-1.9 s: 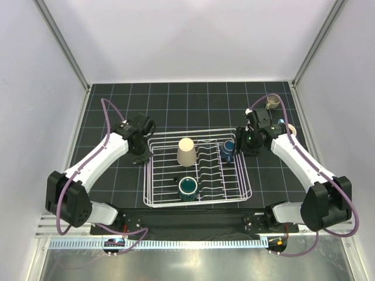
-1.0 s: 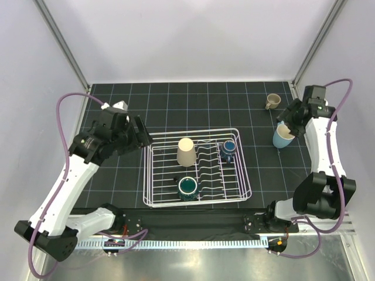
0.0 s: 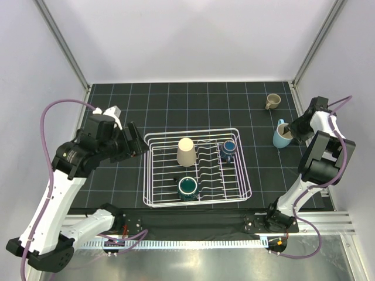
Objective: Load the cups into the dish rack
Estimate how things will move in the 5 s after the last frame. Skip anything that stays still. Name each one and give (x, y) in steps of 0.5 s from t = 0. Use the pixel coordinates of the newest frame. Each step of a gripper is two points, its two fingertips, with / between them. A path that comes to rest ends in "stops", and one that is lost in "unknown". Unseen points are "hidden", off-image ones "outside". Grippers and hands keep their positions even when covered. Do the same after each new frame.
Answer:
light blue mug: (283, 135) (267, 116) (251, 97) (214, 122) (202, 134) (189, 138) (187, 138) (184, 136) (182, 132) (179, 131) (175, 133)
robot's left gripper: (130, 153)/(148, 148) (130, 151)/(147, 144) (144, 146)/(157, 134) (169, 151)/(172, 133) (174, 148)/(172, 129) (181, 149)/(180, 132) (184, 146)/(184, 136) (185, 144)/(185, 142) (183, 142)/(183, 141) (180, 144)/(181, 142) (178, 146)/(179, 145)
robot's right gripper: (284, 135)/(290, 143) (286, 138)/(287, 139) (259, 102)/(260, 103) (223, 115)/(225, 114) (209, 124)/(211, 122) (195, 126)/(196, 125) (191, 127)/(192, 126) (190, 125)/(190, 123) (190, 124)/(193, 117) (185, 129)/(195, 113) (188, 136)/(198, 118)

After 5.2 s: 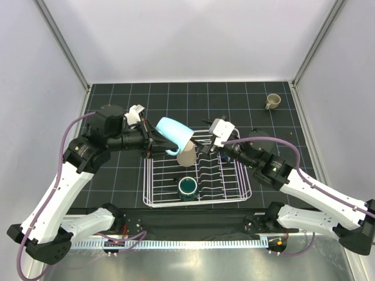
light blue mug: (174, 134) (153, 143) (153, 148) (159, 149) hidden hidden hidden hidden (166, 154) stops
robot's left gripper: (176, 148)/(177, 147) (154, 158)/(155, 157) (153, 161)/(155, 161) (159, 160)/(160, 160) (161, 163)/(163, 163) (166, 164)/(167, 164) (165, 164)/(167, 164) (162, 167)/(166, 167) (155, 167)/(169, 167) (155, 162)/(173, 164) (132, 163)/(149, 164)
robot's right gripper: (190, 137)/(200, 120) (224, 131)/(243, 116) (234, 130)/(256, 121) (234, 134)/(255, 125) (238, 137)/(259, 130) (241, 139)/(262, 133) (240, 139)/(261, 133) (233, 139)/(254, 133) (226, 138)/(246, 133) (248, 111)/(264, 119) (264, 98)/(272, 105)

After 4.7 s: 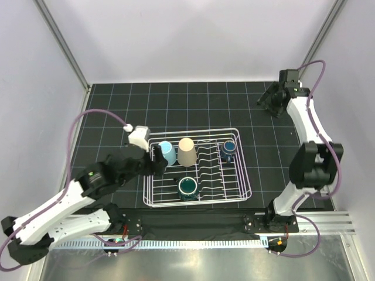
small beige mug: hidden (272, 101) (272, 101) (272, 101) (272, 101) (274, 104) (246, 98) (216, 120) (198, 132) (190, 134) (186, 134)
robot's left gripper: (149, 159)/(167, 162) (123, 165)/(139, 165) (130, 160)/(148, 160) (135, 159)/(152, 159) (141, 157)/(157, 158) (146, 141)/(163, 142) (151, 138)/(167, 139) (160, 140)/(173, 140) (166, 139)/(180, 138) (168, 137)/(183, 134) (170, 136)/(183, 133)
robot's right gripper: (258, 105)/(268, 114) (274, 96)/(282, 104) (277, 104)/(283, 110) (277, 102)/(283, 109) (276, 105)/(280, 108) (276, 109)/(277, 110) (257, 100)/(259, 100) (223, 121)/(224, 121) (206, 131)/(207, 131) (197, 133)/(198, 133) (193, 134)/(195, 134)

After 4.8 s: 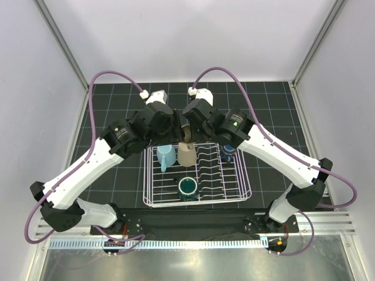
small beige mug: (187, 134) (183, 134) (178, 135) (169, 130) (159, 121) (161, 119) (166, 118) (168, 117) (167, 116) (166, 115) (169, 111)
robot's left gripper: (169, 136)/(183, 134) (173, 135)/(179, 134) (173, 138)/(173, 138) (165, 130)/(165, 130) (156, 118)/(156, 118) (159, 113)/(159, 113) (166, 111)/(166, 111) (169, 112)/(169, 112) (168, 112)/(169, 112) (167, 112)/(167, 112) (157, 117)/(163, 121)
robot's right gripper: (194, 134)/(195, 134) (188, 134)/(190, 134) (182, 134)/(188, 132) (178, 137)/(192, 132) (168, 141)/(180, 131) (164, 137)/(169, 129) (163, 138)/(164, 134) (168, 137)/(167, 135) (169, 136)/(168, 135) (168, 136)/(168, 135) (167, 129)/(166, 129)

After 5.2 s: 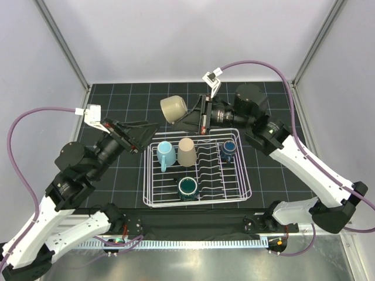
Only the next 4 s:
small beige mug: (174, 109) (214, 144) (232, 164) (231, 171) hidden hidden hidden (231, 173) (231, 173)
robot's left gripper: (149, 121)/(159, 123) (132, 130)/(147, 126) (133, 135)/(150, 129) (134, 135)/(151, 130) (134, 136)/(151, 130) (135, 136)/(153, 131) (135, 137)/(153, 131) (140, 139)/(158, 133) (145, 152)/(162, 145)
robot's right gripper: (173, 126)/(174, 126) (224, 159)/(226, 159) (233, 177)/(235, 177) (232, 183)/(234, 183) (229, 185)/(232, 184) (226, 186)/(233, 185) (227, 184)/(235, 183) (220, 171)/(239, 169) (211, 151)/(233, 150)

